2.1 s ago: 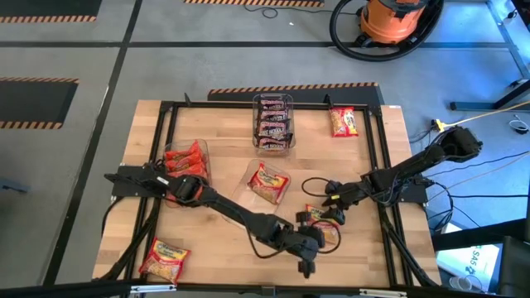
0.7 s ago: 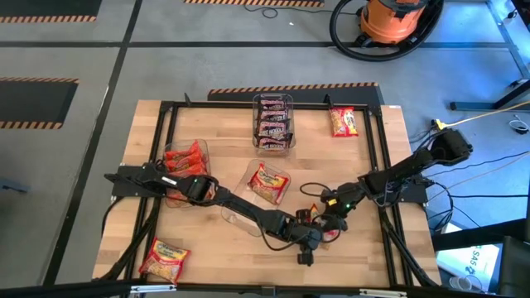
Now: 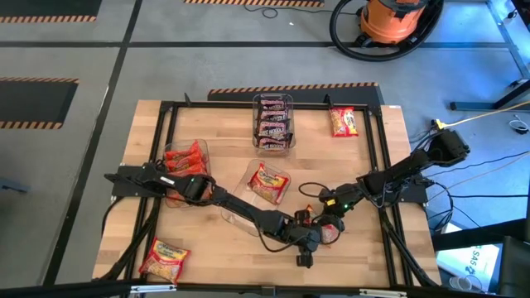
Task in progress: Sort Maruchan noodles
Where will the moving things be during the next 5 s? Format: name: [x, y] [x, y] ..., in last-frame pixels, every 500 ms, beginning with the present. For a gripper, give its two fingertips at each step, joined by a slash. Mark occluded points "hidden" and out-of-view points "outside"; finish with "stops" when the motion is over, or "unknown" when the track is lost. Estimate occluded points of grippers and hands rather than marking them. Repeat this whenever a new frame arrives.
red and yellow Maruchan noodle packet: [320, 223] [317, 224] [315, 224] [315, 224] [315, 224] [311, 227] [300, 211] [287, 182] [281, 185] stops
red and yellow Maruchan noodle packet: [267, 183] [267, 183] [267, 183] [267, 183] [267, 183] [274, 179] [276, 176] stops
clear plastic tray: [257, 198] [257, 198] [257, 198] [257, 198] [257, 198] [274, 195] [278, 194] stops
robot's left gripper: [316, 236]/[317, 242] [291, 234]/[291, 241] [259, 217]/[260, 224] [231, 208]/[231, 214] [217, 208]/[219, 214] [249, 220]/[250, 226] [261, 223]/[263, 229] [262, 224]/[263, 230] [263, 224]/[265, 230] [264, 224]/[265, 230] [249, 229]/[251, 235]
robot's right gripper: [316, 226]/[316, 225] [316, 225]/[316, 224] [316, 224]/[316, 224] [316, 224]/[316, 224] [316, 224]/[316, 223] [313, 226]/[313, 226] [301, 209]/[301, 209] [284, 188]/[284, 188] [279, 190]/[279, 189] [287, 193]/[284, 179] [319, 211]/[318, 198]

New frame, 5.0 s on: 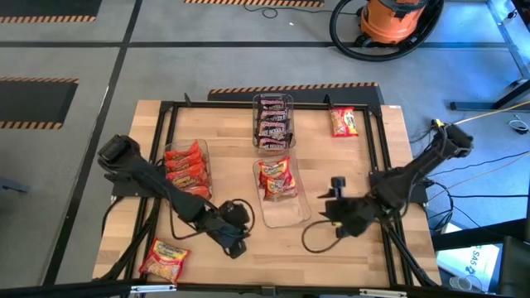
red and yellow Maruchan noodle packet: [164, 261] [177, 261] [190, 261] [204, 262] [229, 260] [254, 258] [267, 257] stops
robot's left gripper: [249, 229]/[251, 235] [194, 259]/[198, 264] [161, 264]/[165, 268] [199, 258]/[202, 263] [250, 250]/[251, 256] [268, 253]/[268, 259] [259, 265]/[259, 271] [259, 266]/[259, 273] [253, 273]/[254, 279] [258, 264]/[260, 270] [261, 264]/[261, 270]
robot's right gripper: [319, 211]/[318, 198] [322, 226]/[320, 215] [320, 223]/[320, 212] [319, 225]/[319, 214] [311, 230]/[313, 219] [296, 245]/[300, 232] [281, 257]/[285, 245] [271, 255]/[277, 242] [271, 254]/[276, 242] [265, 262]/[270, 249] [264, 269]/[266, 259]

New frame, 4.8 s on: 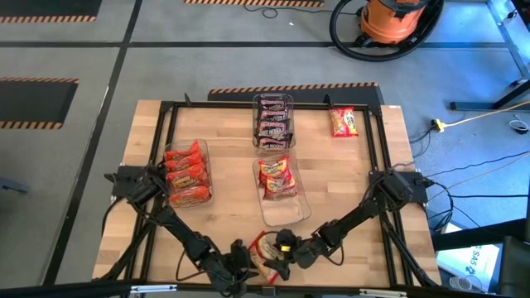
red and yellow Maruchan noodle packet: [265, 257] [265, 260] [270, 241] [275, 223] [278, 199] [281, 200] [282, 199] stops
robot's left gripper: [259, 264]/[260, 270] [262, 265]/[262, 271] [253, 281]/[253, 288] [250, 285]/[250, 291] [255, 279]/[255, 285] [259, 274]/[260, 280] [261, 278]/[262, 283] [256, 269]/[256, 275] [265, 220]/[266, 226] stops
robot's right gripper: [263, 266]/[267, 253] [264, 267]/[265, 260] [266, 266]/[266, 265] [281, 249]/[281, 248] [285, 205]/[284, 204] [286, 201]/[286, 200] [286, 206]/[284, 201] [300, 194]/[296, 181] [334, 138]/[340, 133] [341, 117]/[342, 117] [340, 116]/[340, 116]

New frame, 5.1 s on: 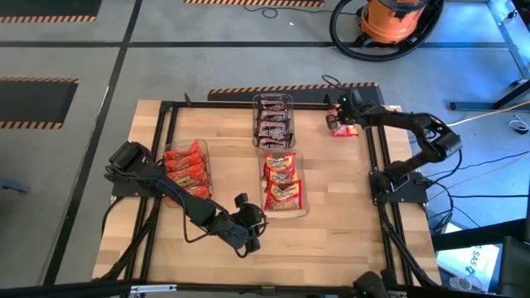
red and yellow Maruchan noodle packet: [344, 122] [341, 137] [341, 166] [341, 195] [330, 216] [314, 232] [297, 248] [296, 248] [296, 248] [298, 255] [301, 263]
robot's left gripper: [266, 218]/[268, 224] [266, 218]/[267, 225] [265, 219]/[267, 226] [265, 221]/[266, 227] [264, 229]/[265, 235] [263, 242]/[264, 248] [271, 253]/[272, 259] [285, 254]/[286, 260] stops
robot's right gripper: [339, 116]/[340, 116] [337, 133]/[337, 133] [333, 158]/[333, 158] [336, 189]/[336, 189] [332, 229]/[332, 229] [301, 248]/[301, 248] [309, 248]/[309, 248] [319, 247]/[324, 239] [302, 236]/[307, 226] [298, 250]/[301, 240] [304, 260]/[307, 251]

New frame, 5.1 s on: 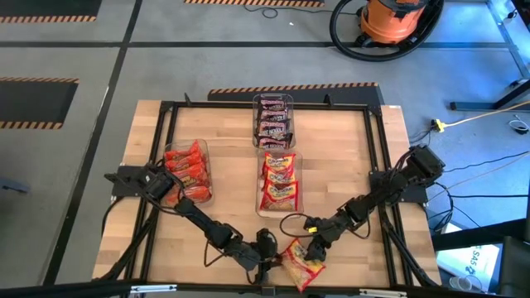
red and yellow Maruchan noodle packet: [301, 264] [301, 266] [300, 268] [291, 275] [287, 281] [289, 282] [293, 262] [291, 205] [287, 205] [283, 205] [280, 205]
robot's left gripper: [282, 259]/[282, 265] [280, 271]/[279, 277] [282, 262]/[282, 268] [281, 264]/[281, 270] [278, 270]/[277, 277] [276, 269]/[275, 276] [261, 263]/[260, 270] [253, 265]/[252, 273] [251, 261]/[251, 269] stops
robot's right gripper: [305, 261]/[308, 252] [304, 259]/[308, 251] [301, 263]/[305, 255] [291, 267]/[293, 256] [288, 281]/[289, 272] [288, 277]/[288, 276] [295, 257]/[295, 257] [292, 208]/[292, 208] [286, 188]/[286, 188] [286, 204]/[286, 204] [280, 217]/[279, 207]

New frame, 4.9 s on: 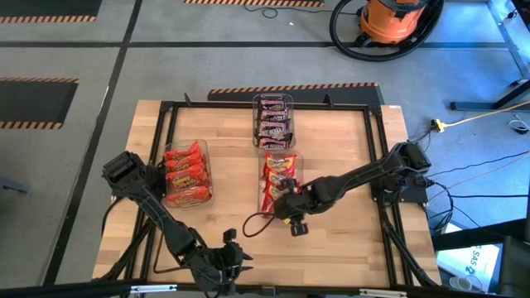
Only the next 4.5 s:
robot's left gripper: [253, 260]/[253, 267] [258, 257]/[258, 265] [260, 219]/[260, 221] [238, 175]/[238, 175] [218, 163]/[218, 163] [211, 161]/[211, 161] stops
robot's right gripper: [284, 214]/[283, 207] [281, 214]/[279, 202] [310, 204]/[309, 200] [327, 188]/[327, 187] [333, 177]/[333, 177] [338, 174]/[338, 174] [331, 170]/[331, 170] stops

